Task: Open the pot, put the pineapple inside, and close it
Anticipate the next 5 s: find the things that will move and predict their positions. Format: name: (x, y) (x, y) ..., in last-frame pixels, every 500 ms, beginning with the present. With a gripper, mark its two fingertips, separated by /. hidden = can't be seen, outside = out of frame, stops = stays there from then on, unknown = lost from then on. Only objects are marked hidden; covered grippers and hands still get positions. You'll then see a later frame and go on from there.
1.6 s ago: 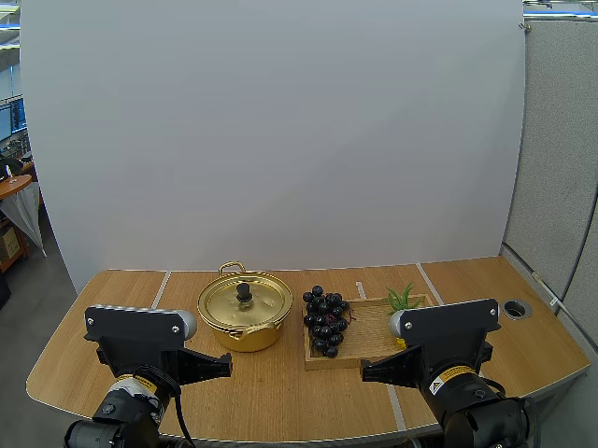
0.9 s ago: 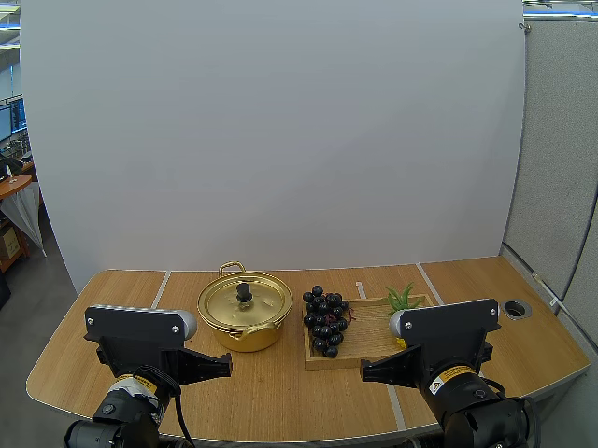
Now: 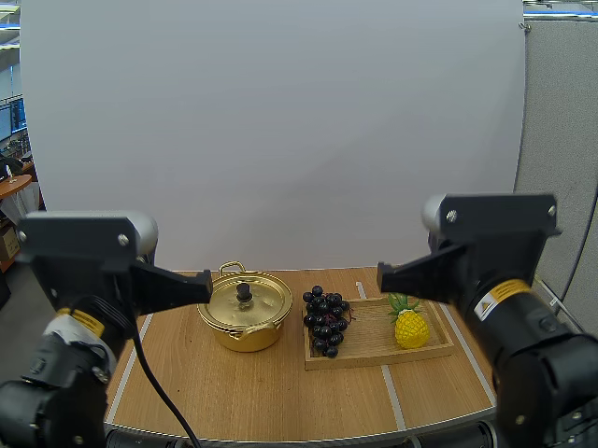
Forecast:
gold pot lid with black knob: (245, 300) (245, 300) (245, 300) (245, 300) (245, 300) (245, 300) (245, 300) (245, 300) (243, 298) (240, 232) (221, 102)
left gripper: (121, 278)/(132, 278) (128, 274)/(154, 274) (130, 275)/(178, 274) (122, 284)/(198, 291) (148, 276)/(213, 296) (199, 259)/(245, 276) (212, 269)/(249, 286) (218, 284)/(251, 299) (235, 289)/(248, 295) (227, 219)/(239, 225) (206, 91)/(221, 97)
right gripper: (457, 266)/(467, 265) (441, 275)/(464, 274) (423, 286)/(465, 285) (406, 298)/(477, 297) (400, 298)/(477, 297) stops

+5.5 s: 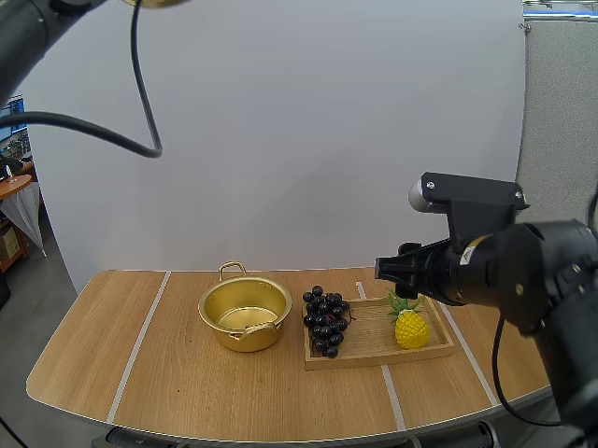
yellow toy pineapple: (409, 321) (409, 321) (409, 321) (409, 321) (409, 321) (409, 321) (409, 321) (346, 291) (284, 260) (251, 274) (248, 297)
right gripper: (407, 296)/(481, 299) (396, 285)/(449, 284) (406, 309)/(450, 306) (399, 320)/(441, 315) (394, 324)/(434, 319) (393, 332)/(431, 326) (393, 339)/(428, 332) (332, 311)/(369, 301) (271, 284)/(311, 270) (241, 297)/(277, 283) (239, 319)/(273, 305)

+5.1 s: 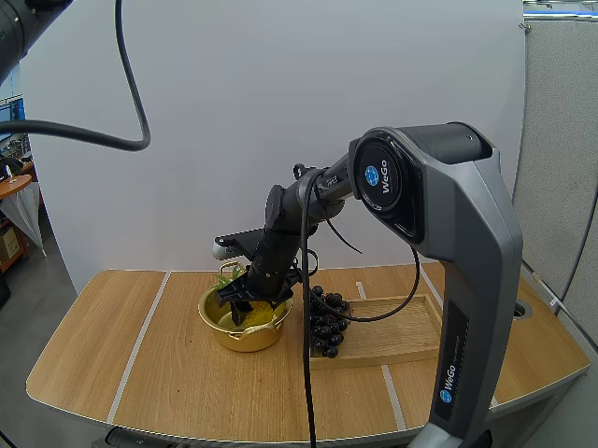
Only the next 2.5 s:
yellow toy pineapple: (248, 301) (250, 312) stops
right gripper: (238, 324)/(272, 310) (238, 328)/(275, 314) (236, 291)/(279, 275) (270, 292)/(322, 276) (314, 305)/(375, 289) (358, 318)/(428, 302)

